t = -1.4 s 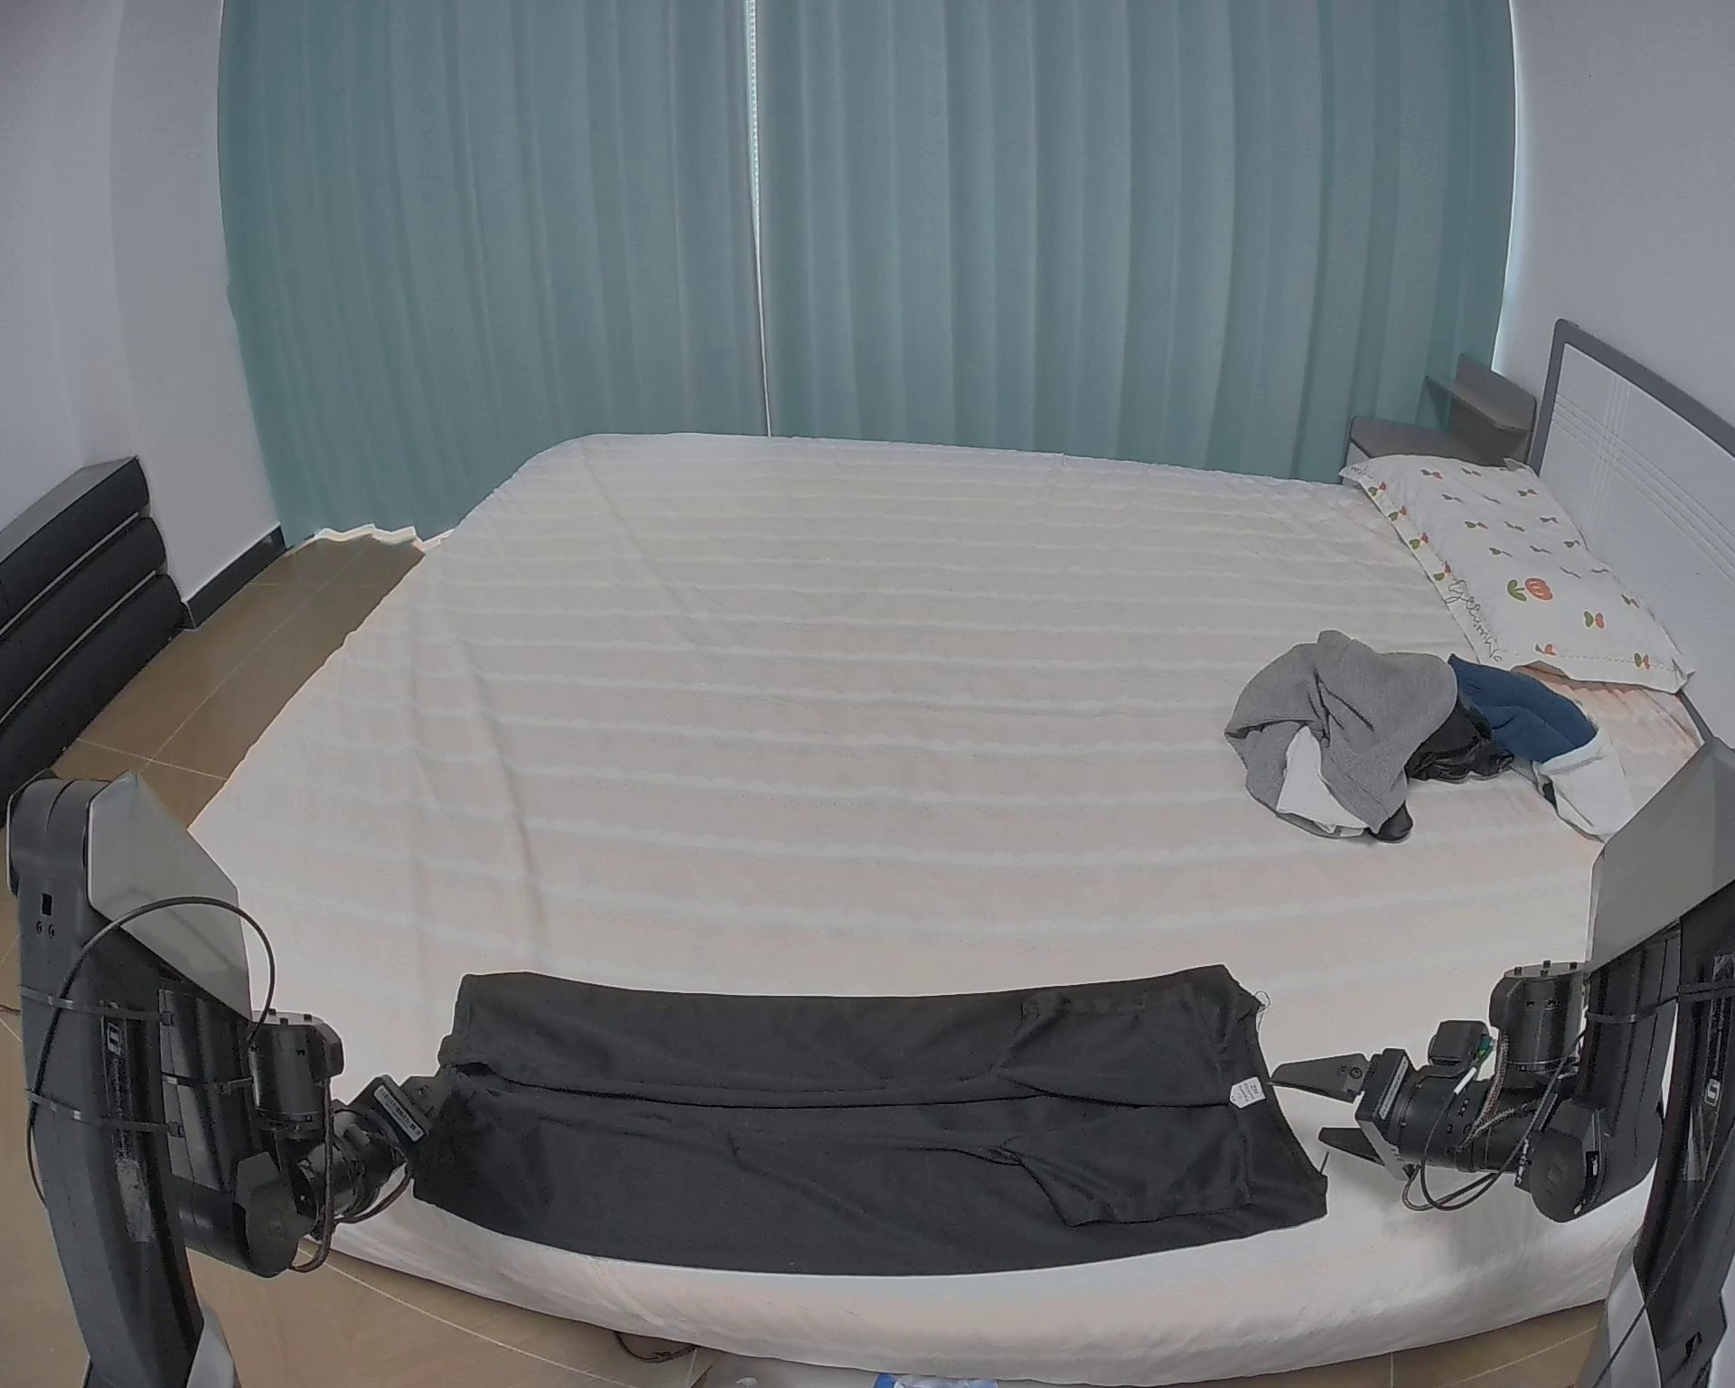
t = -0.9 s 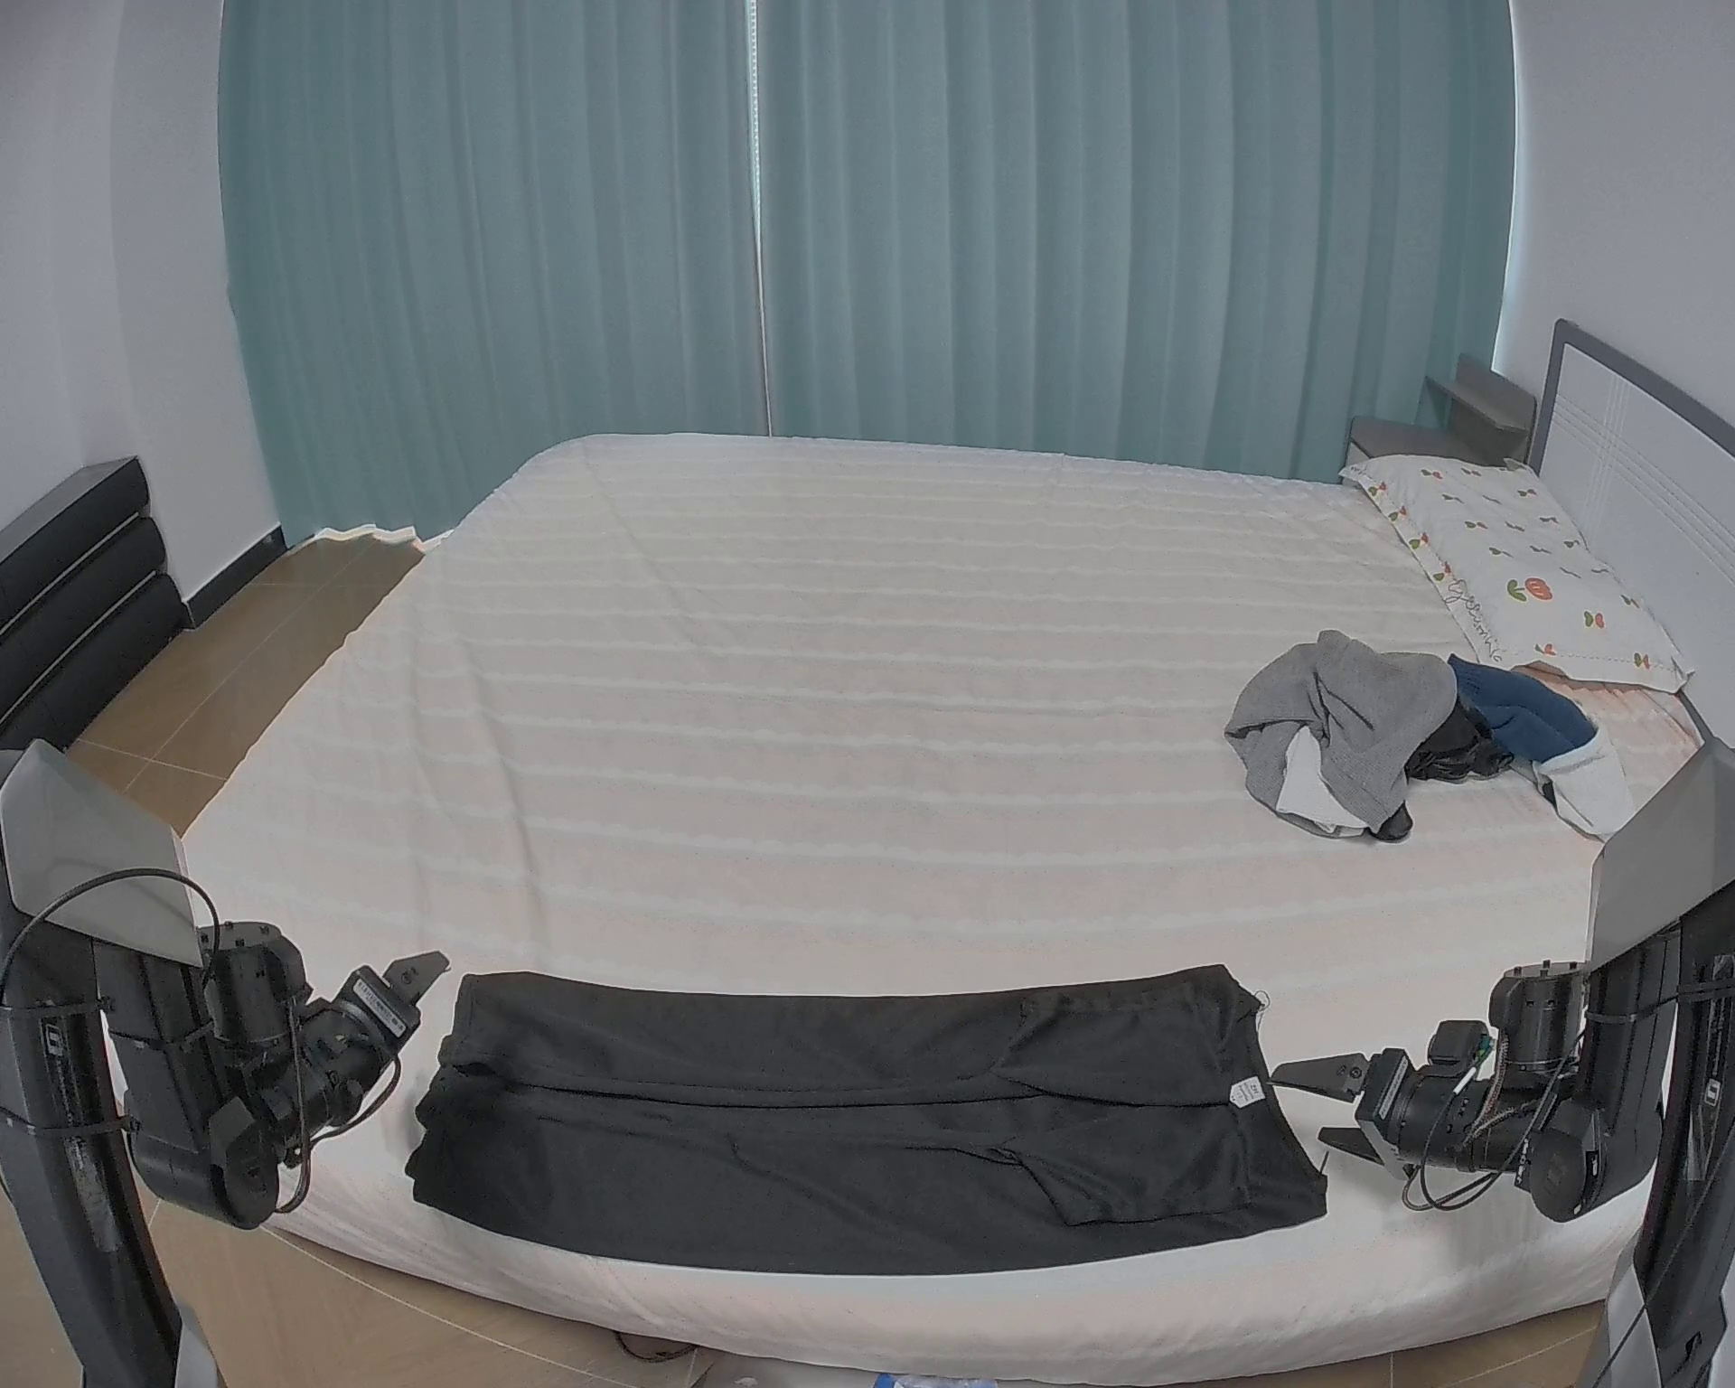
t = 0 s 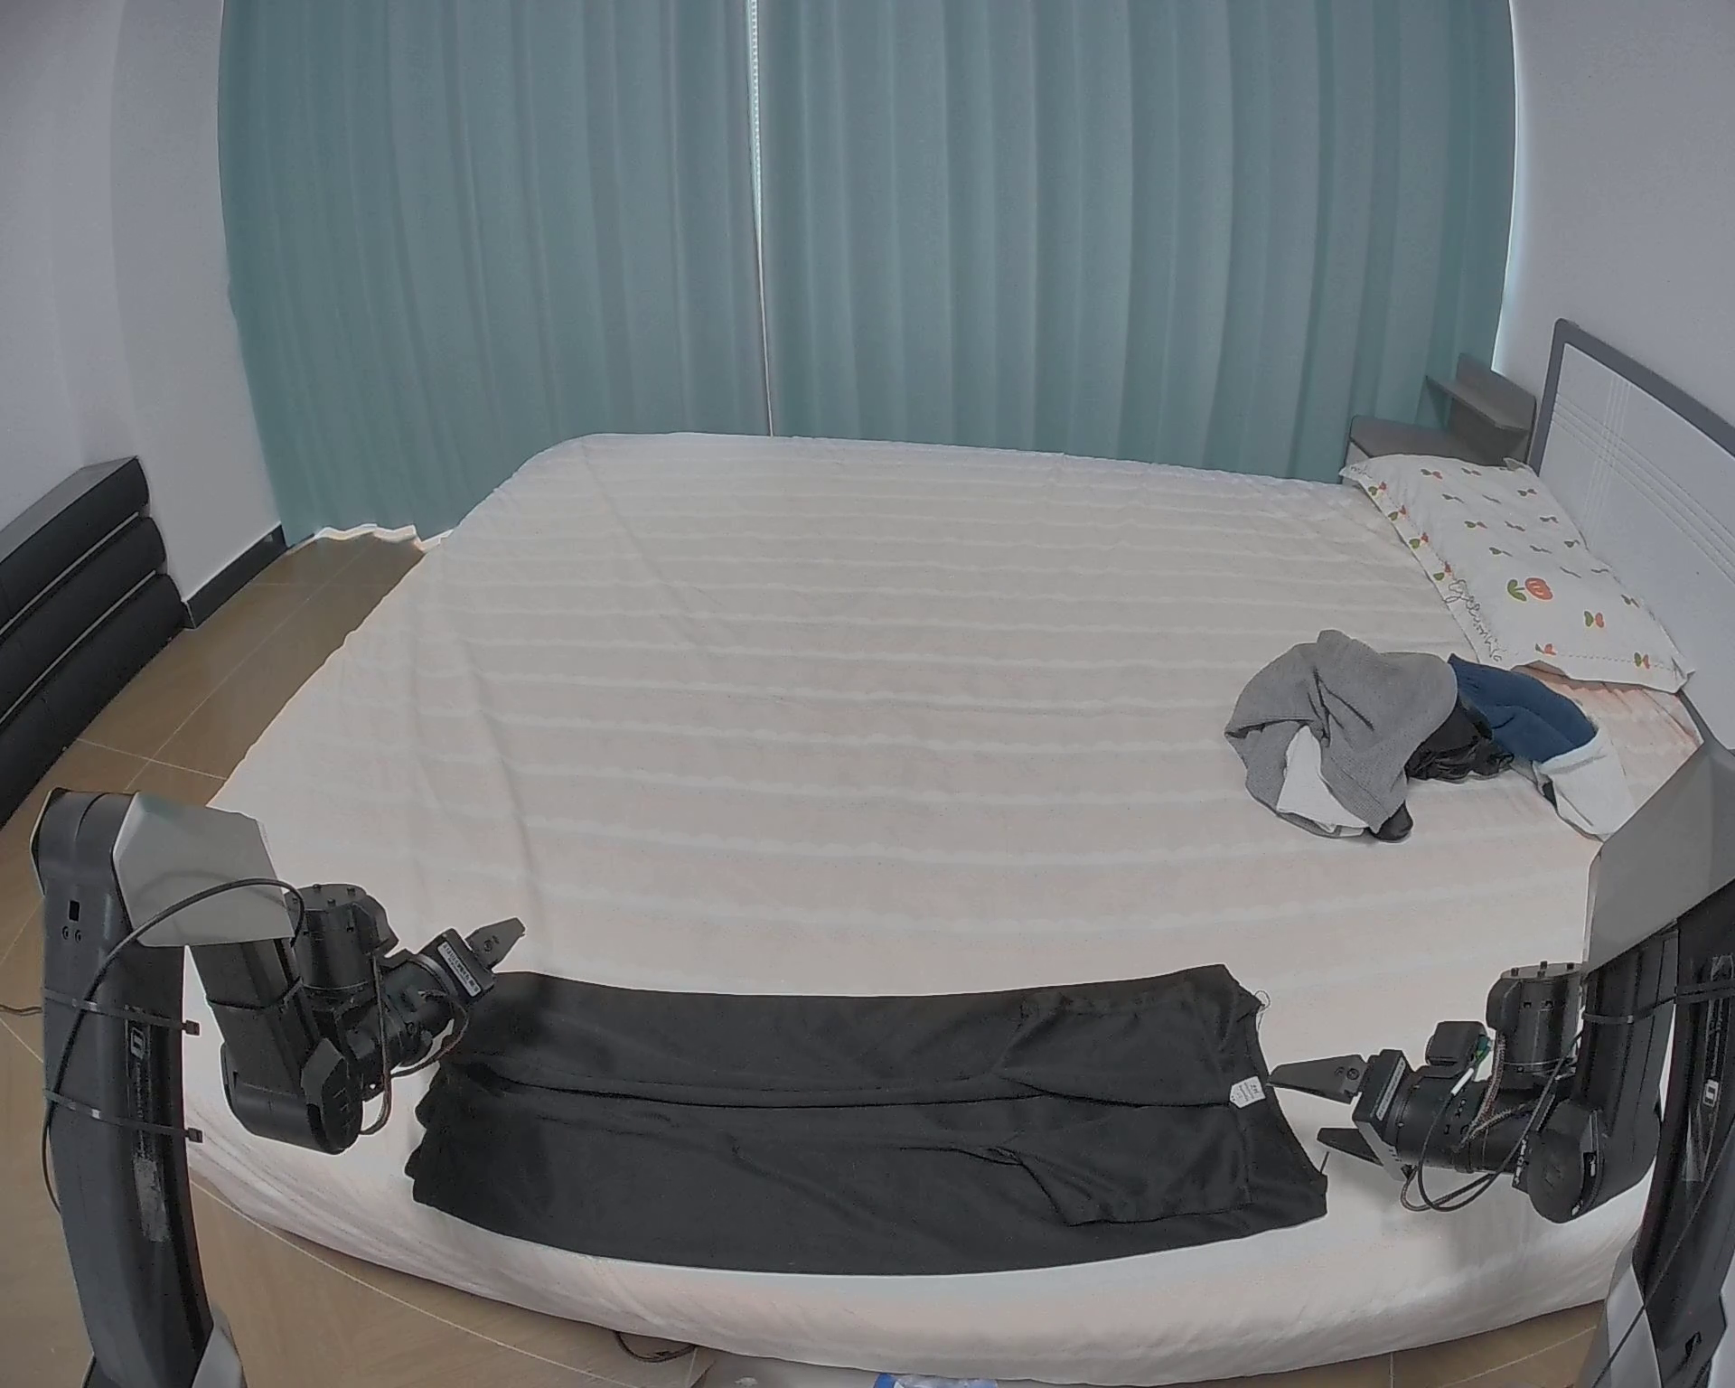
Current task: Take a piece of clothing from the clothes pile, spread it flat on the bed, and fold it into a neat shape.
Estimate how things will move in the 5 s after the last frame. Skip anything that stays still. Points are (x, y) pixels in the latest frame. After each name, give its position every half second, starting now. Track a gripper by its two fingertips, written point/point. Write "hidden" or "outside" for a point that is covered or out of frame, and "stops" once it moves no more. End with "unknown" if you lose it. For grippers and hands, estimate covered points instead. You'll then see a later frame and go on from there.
black trousers: (878, 1122) (878, 1122) (878, 1122) (878, 1122) (878, 1122) (878, 1122) (878, 1122) (878, 1122) (878, 1122) (878, 1100) (878, 1087)
robot's left gripper: (446, 981)/(515, 927) (453, 990)/(519, 942) (452, 981)/(456, 978) (441, 979)/(448, 973) (421, 1002)/(493, 945) (432, 1033)/(514, 1001) (439, 1064)/(530, 1047) (476, 1077)/(509, 1072) (480, 1064)/(488, 1063) (479, 1059)/(488, 1058) (480, 1045)/(487, 1042)

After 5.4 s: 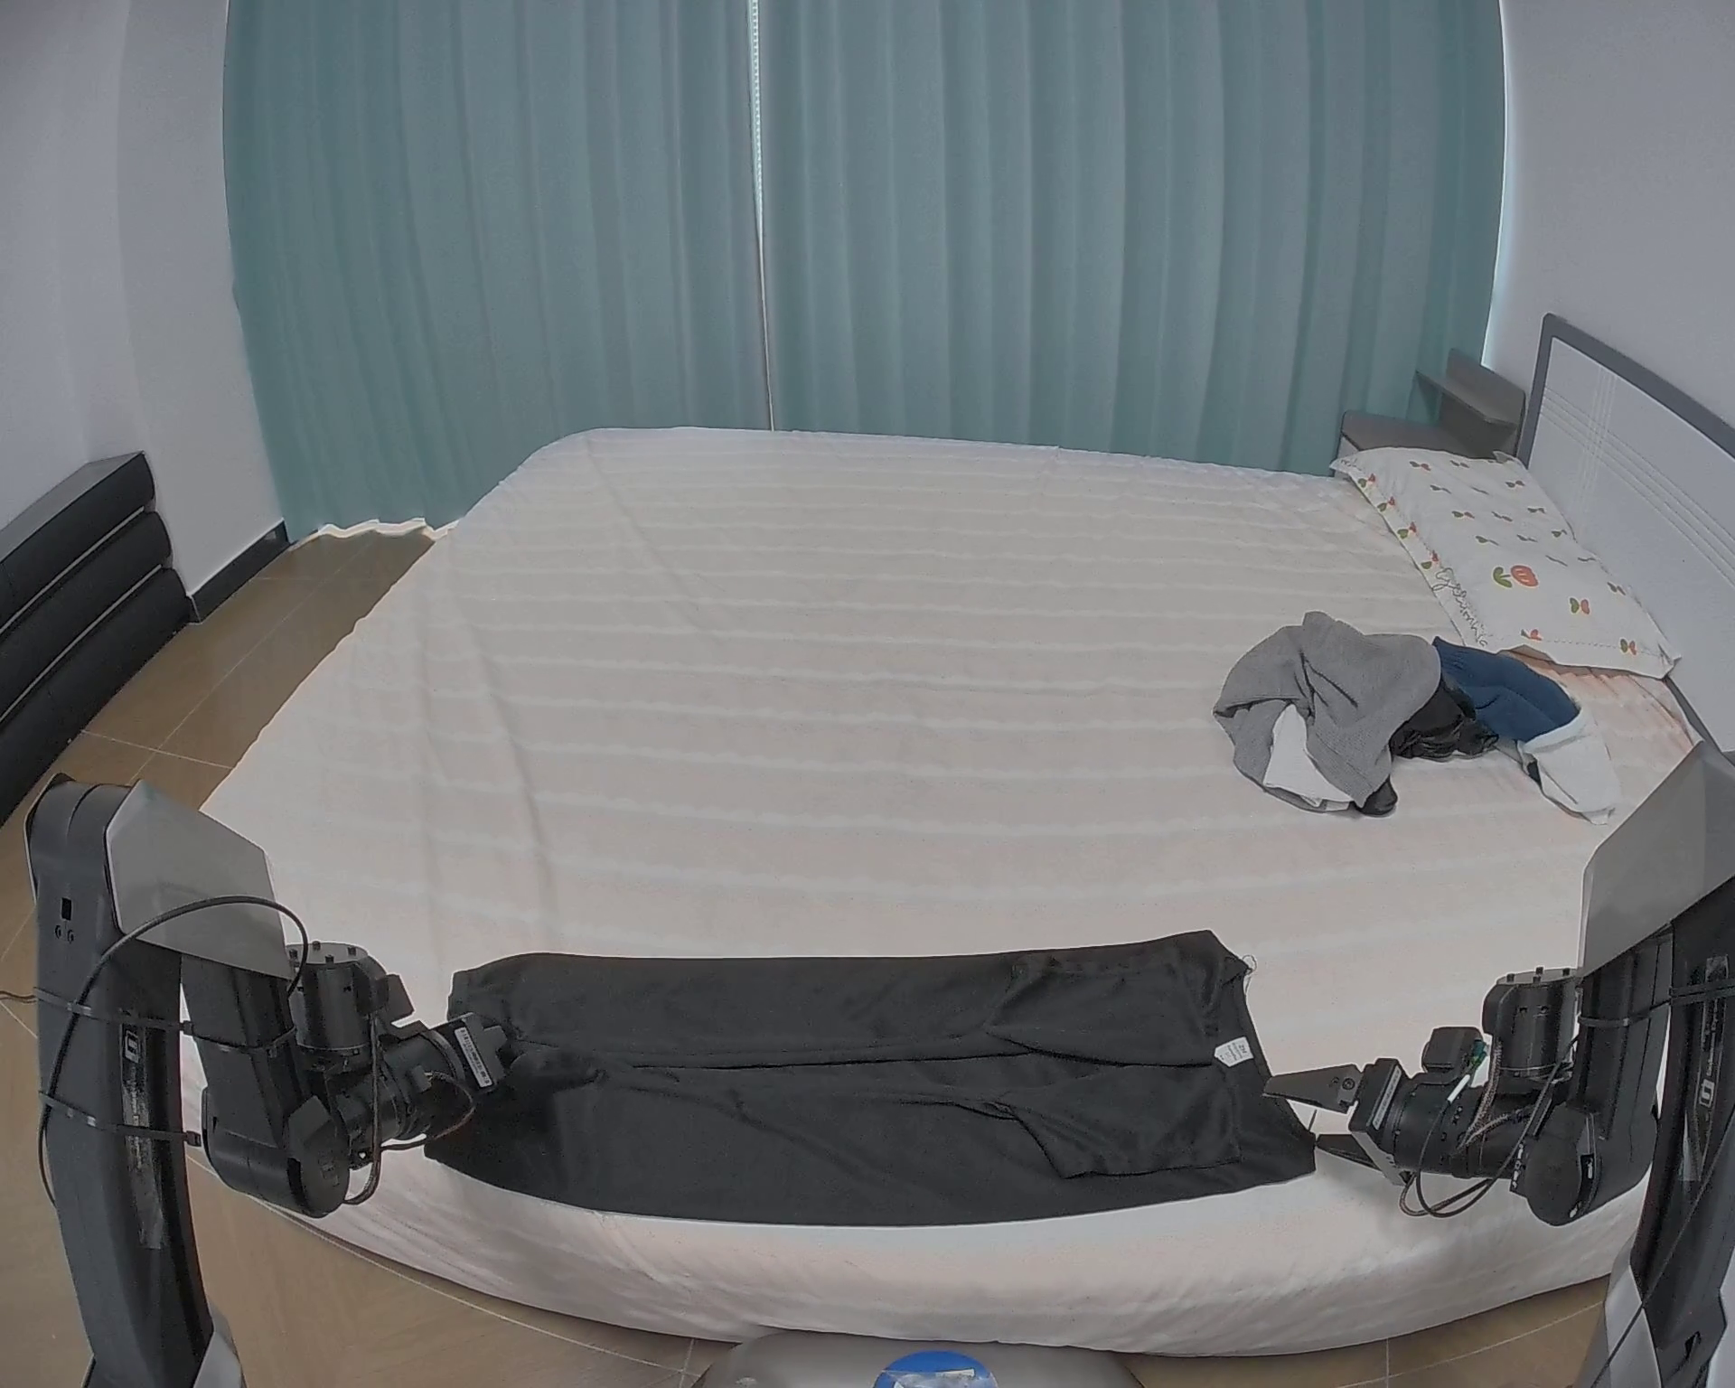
black trousers: (876, 1084) (835, 1087) (830, 1066) (825, 1044) (813, 1027) (773, 1030) (710, 1030) (700, 1035) (691, 1040) (692, 1026) (695, 1008)
robot's left gripper: (491, 1037)/(499, 1034) (505, 1017)/(512, 1014) (501, 1012)/(508, 1009) (505, 997)/(512, 993) (544, 975)/(552, 971) (644, 936)/(653, 932) (756, 904)/(766, 900) (746, 965)/(855, 920) (679, 973)/(789, 905) (555, 1004)/(621, 903) (523, 1028)/(583, 927)

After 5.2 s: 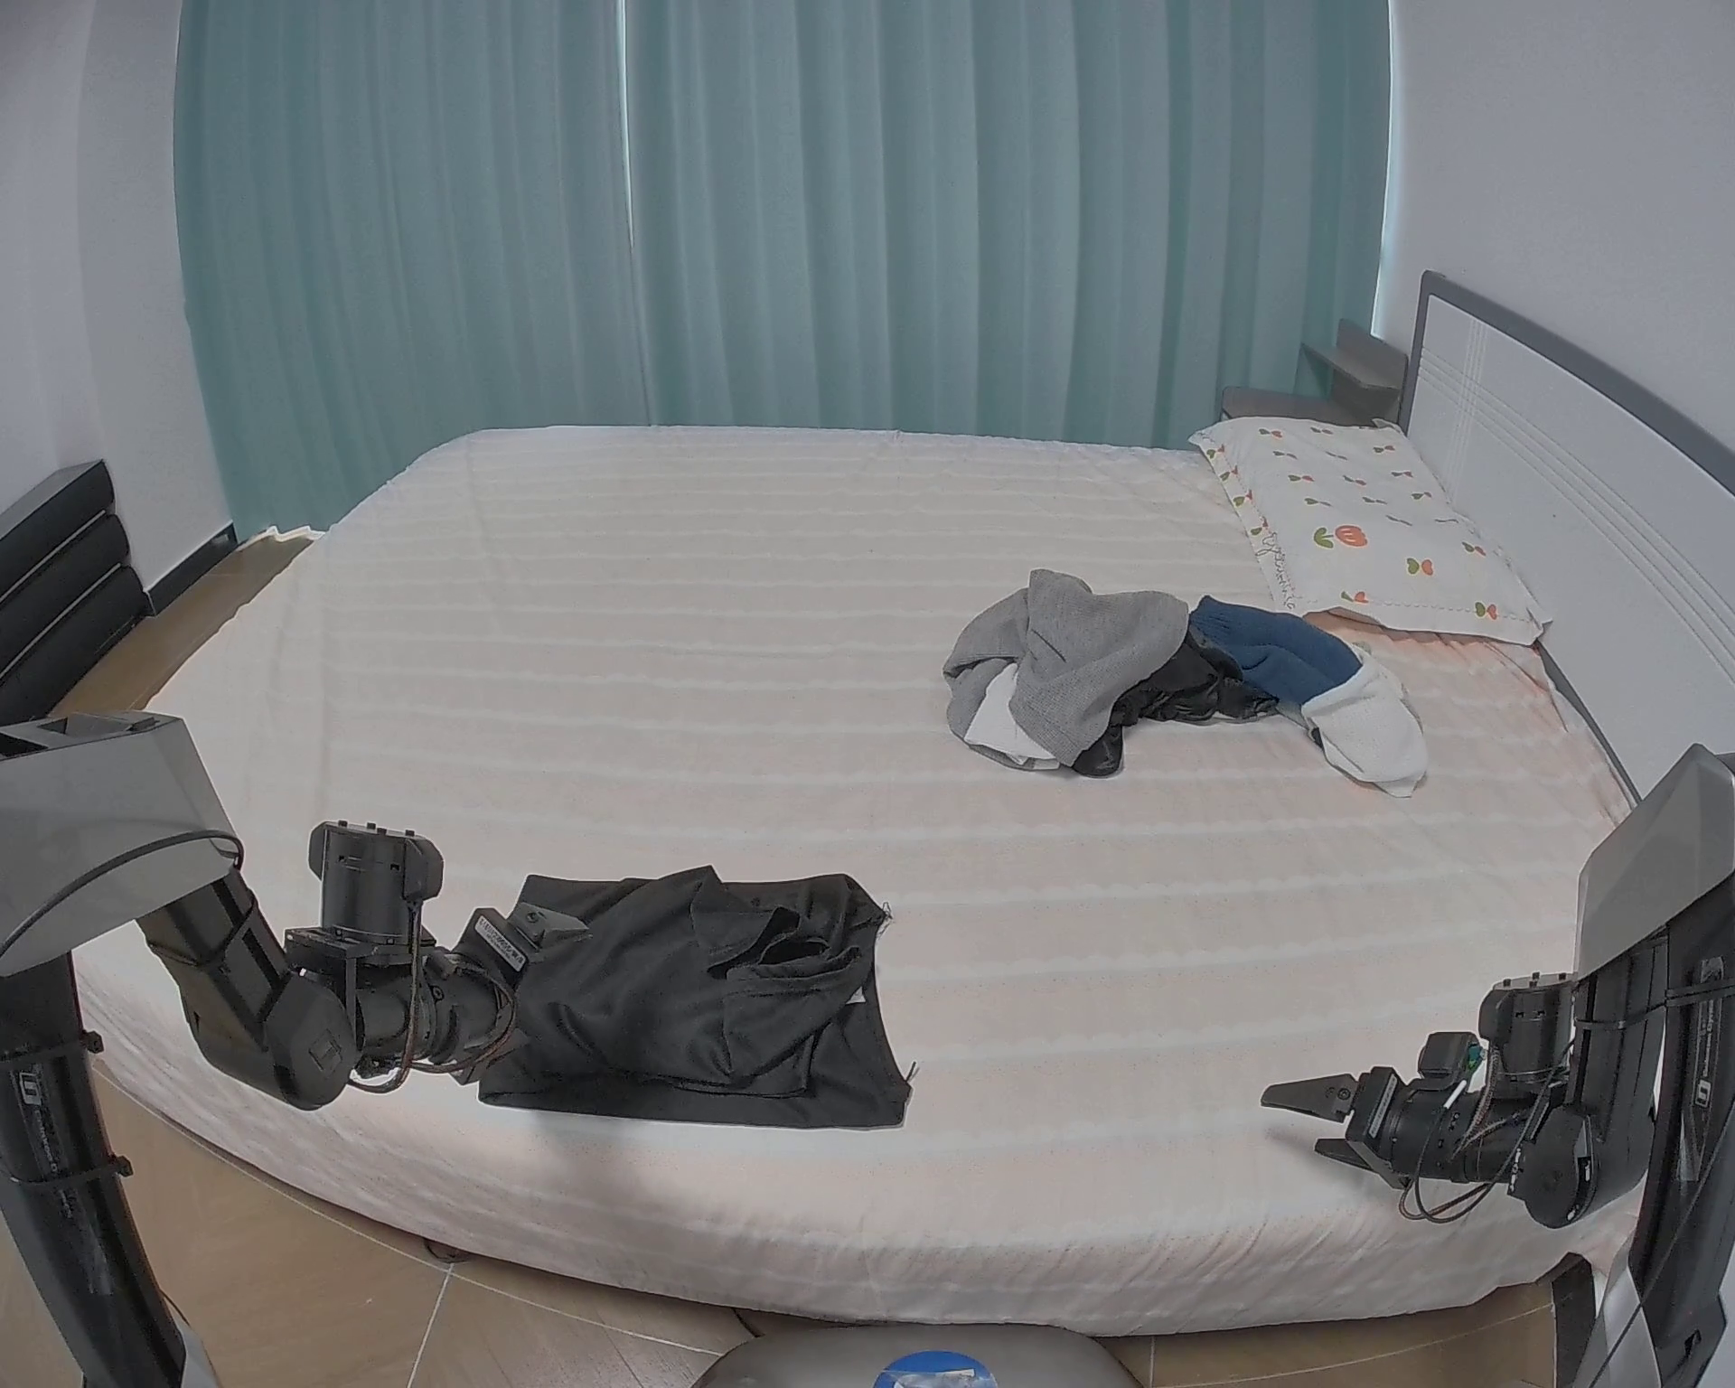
black trousers: (697, 1000) (703, 998) (774, 998) (891, 1000) (1009, 998) (1053, 1005) (1063, 1009) (1063, 1009) (1063, 1009) (1064, 1016) (1071, 1050)
robot's right gripper: (1270, 1086)/(1322, 1135) (1271, 1089)/(1323, 1136) (1270, 1088)/(1322, 1136) (1244, 1054)/(1307, 1101) (1135, 987)/(1224, 1023) (1114, 951)/(1224, 962) (1127, 971)/(1238, 973) (1195, 992)/(1303, 990) (1275, 1033)/(1381, 1017) (1250, 961)/(1349, 975) (1080, 961)/(1168, 1002)

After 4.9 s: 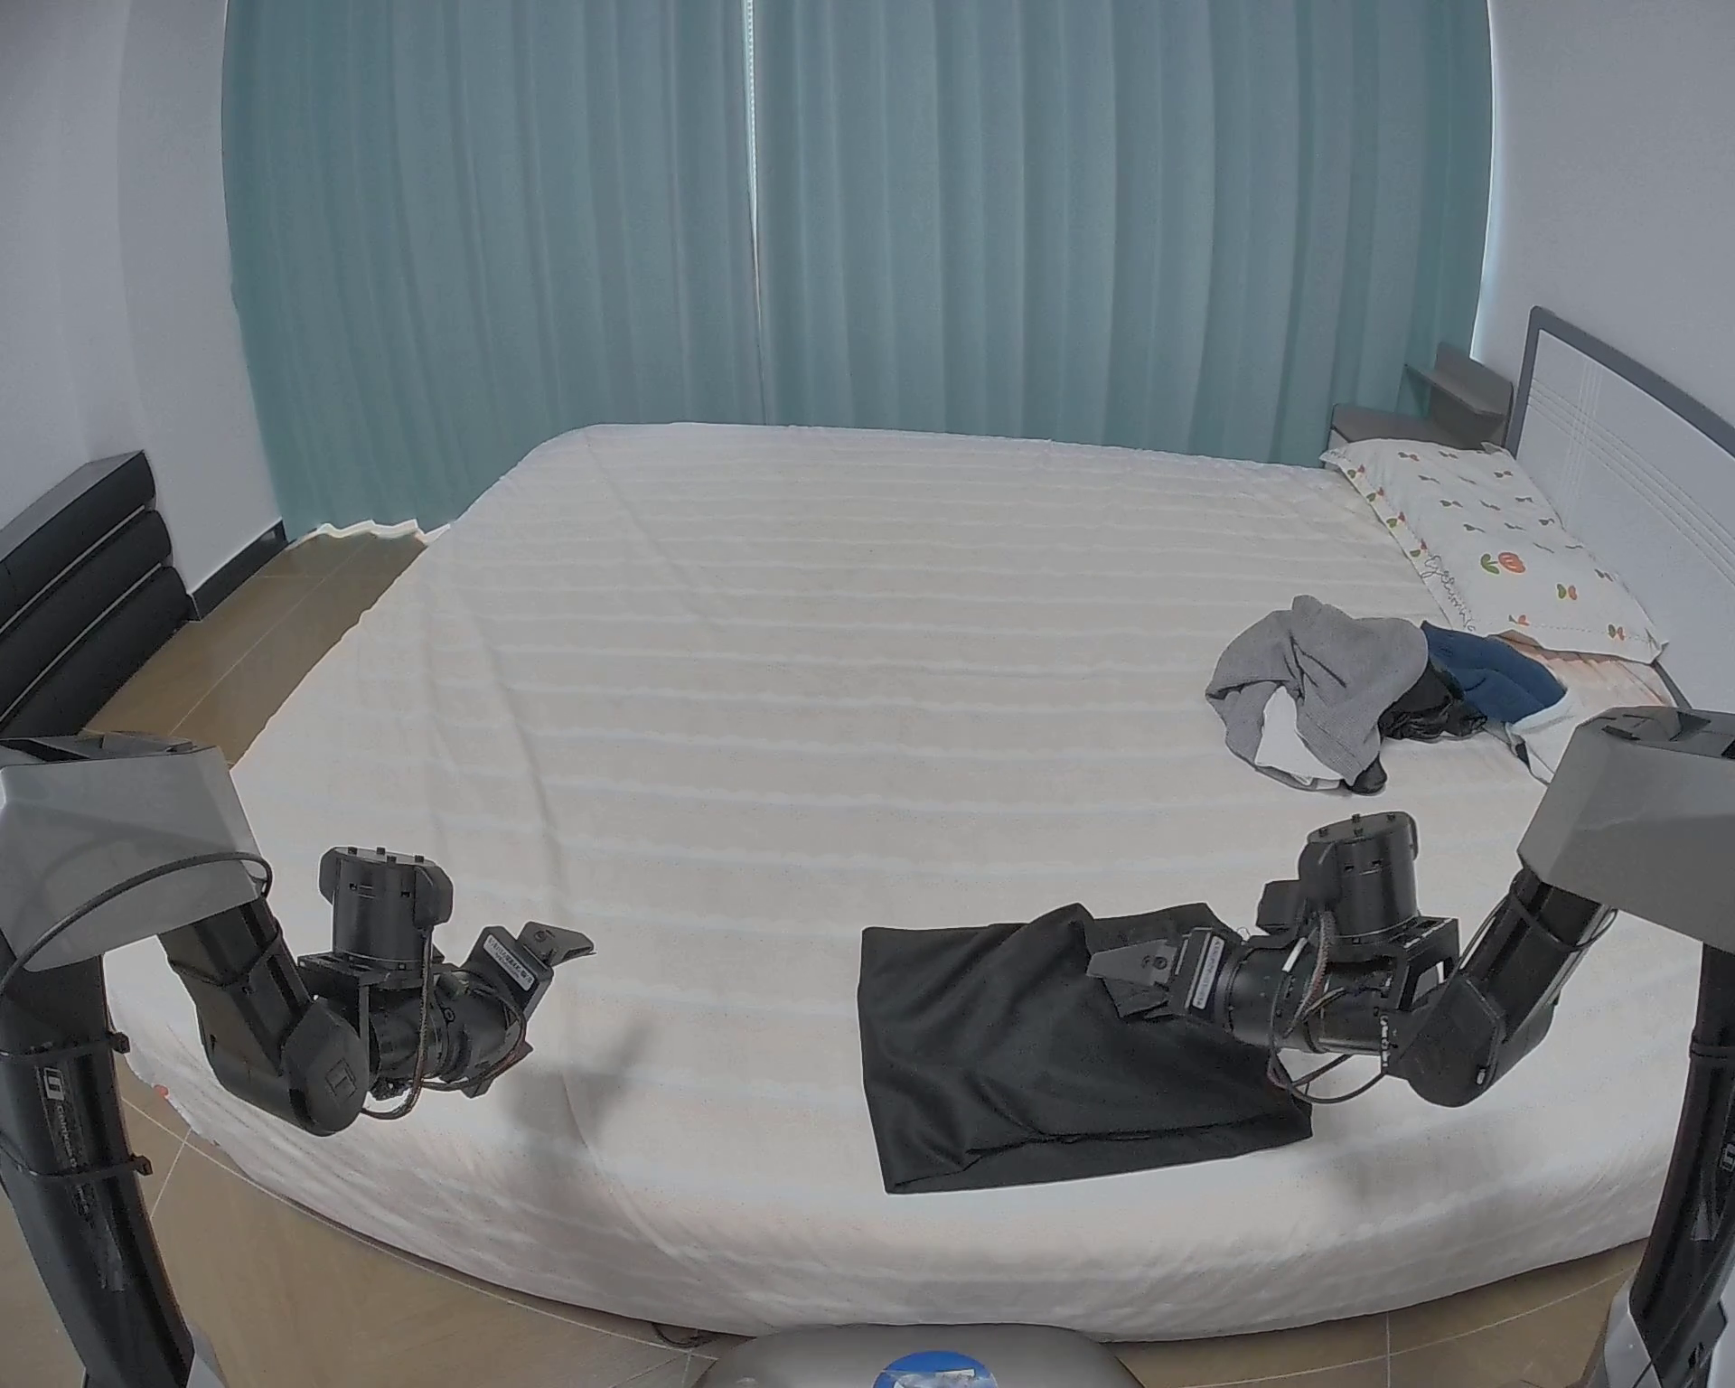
black trousers: (1071, 1046) (1074, 1065) (1074, 1064) (1076, 1057) (1076, 1057) (1076, 1057) (1079, 1056) (1082, 1056) (1079, 1037) (1075, 1010) (1074, 1000)
robot's right gripper: (1107, 947)/(1192, 989) (1033, 977)/(1125, 1015) (1051, 944)/(1144, 982) (1142, 841)/(1220, 891) (1169, 853)/(1239, 901) (1188, 894)/(1212, 907) (1234, 891)/(1237, 894) (1237, 888)/(1256, 902) (1230, 921)/(1294, 971) (1241, 998)/(1301, 1036) (1227, 994)/(1276, 1019)

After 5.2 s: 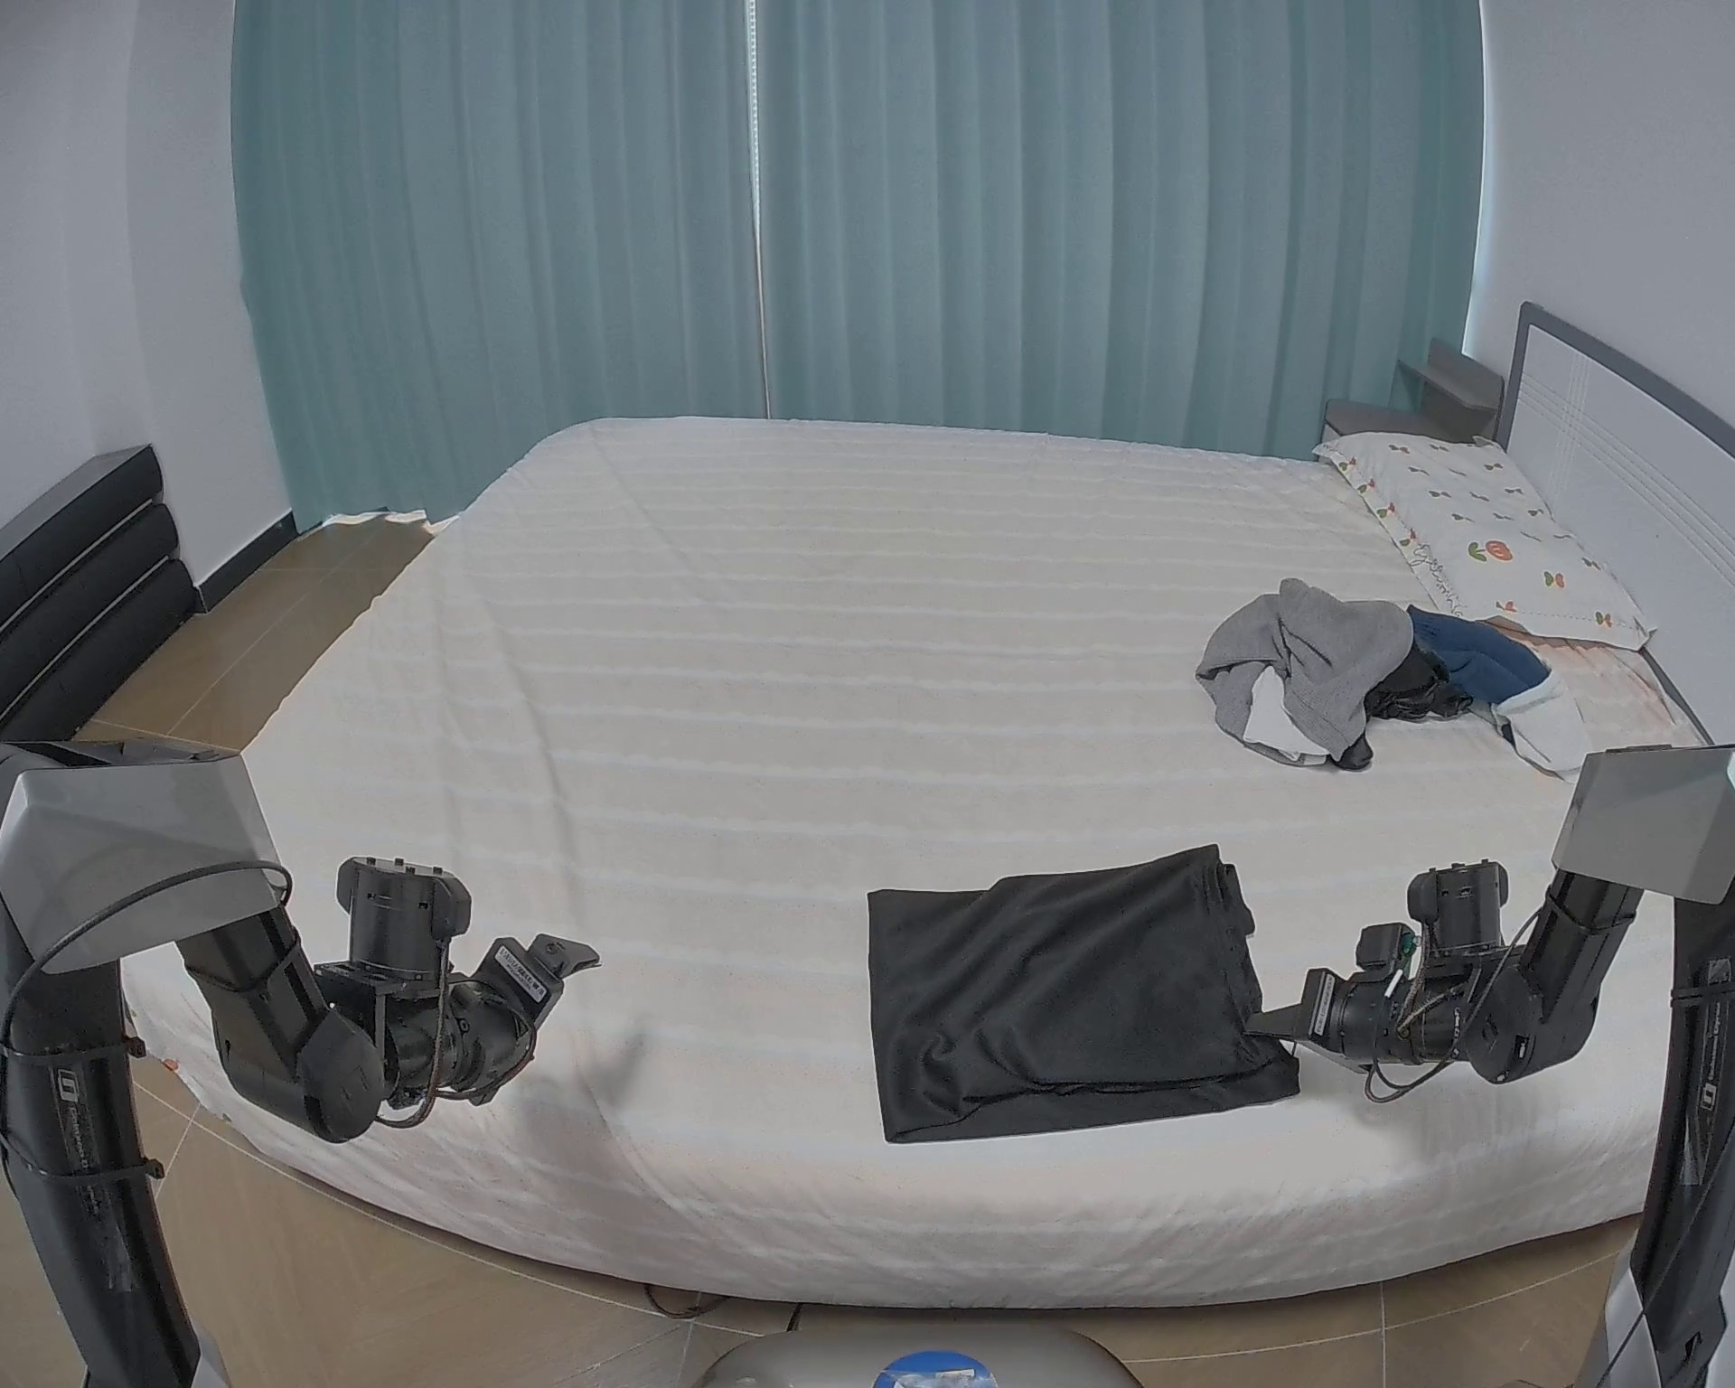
black trousers: (1074, 1000) (1076, 1003) (1080, 1003) (1085, 1021) (1091, 1055) (1095, 1084) (1095, 1084) (1097, 1083) (1100, 1079) (1099, 1071) (1097, 1060)
robot's right gripper: (1255, 1011)/(1261, 1014) (1298, 1033)/(1301, 1035) (1312, 1047)/(1315, 1048) (1277, 982)/(1332, 1020) (1223, 845)/(1276, 904) (1193, 869)/(1248, 925) (1228, 909)/(1231, 913) (1261, 899)/(1264, 902) (1273, 898)/(1275, 902) (1273, 903)/(1275, 906) (1257, 872)/(1313, 933)

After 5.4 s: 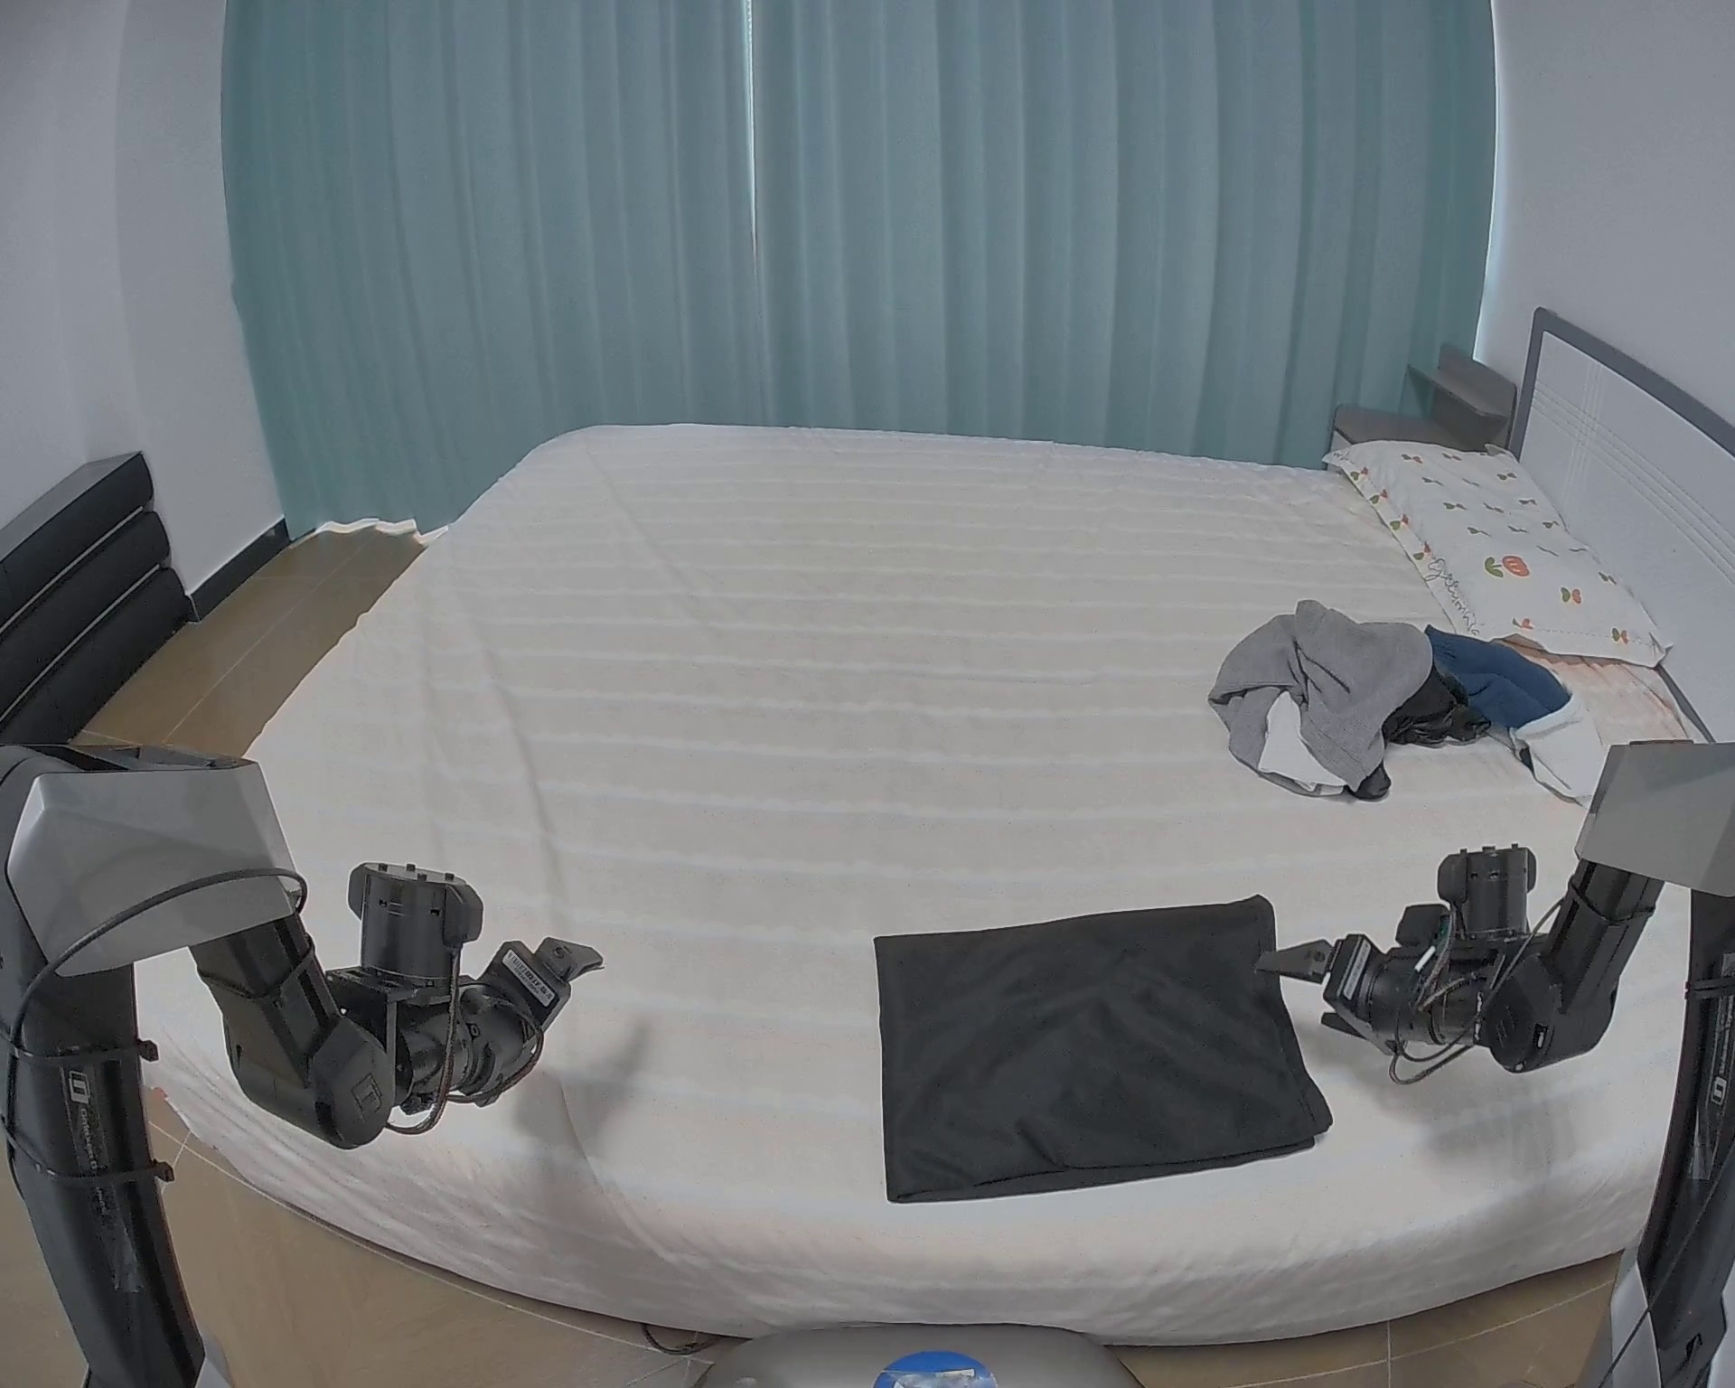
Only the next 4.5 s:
black trousers: (1095, 1052) (1093, 1040) (1090, 1027) (1089, 1013) (1088, 998) (1056, 991) (1003, 990) (924, 994) (908, 1000) (908, 1000)
robot's left gripper: (530, 1052)/(596, 962) (530, 1052)/(596, 963) (530, 1052)/(597, 963) (530, 1052)/(596, 963) (531, 1049)/(596, 959) (537, 1026)/(598, 932) (558, 1012)/(624, 920) (637, 976)/(725, 909) (666, 978)/(762, 935) (684, 1001)/(784, 961)
robot's right gripper: (1267, 951)/(1329, 1004) (1269, 1025)/(1336, 1061) (1313, 1068)/(1317, 1070) (1312, 1069)/(1333, 1077) (1320, 953)/(1373, 1014) (1336, 903)/(1373, 977) (1333, 915)/(1371, 987) (1329, 921)/(1368, 988) (1324, 938)/(1365, 1001) (1323, 942)/(1364, 1004)

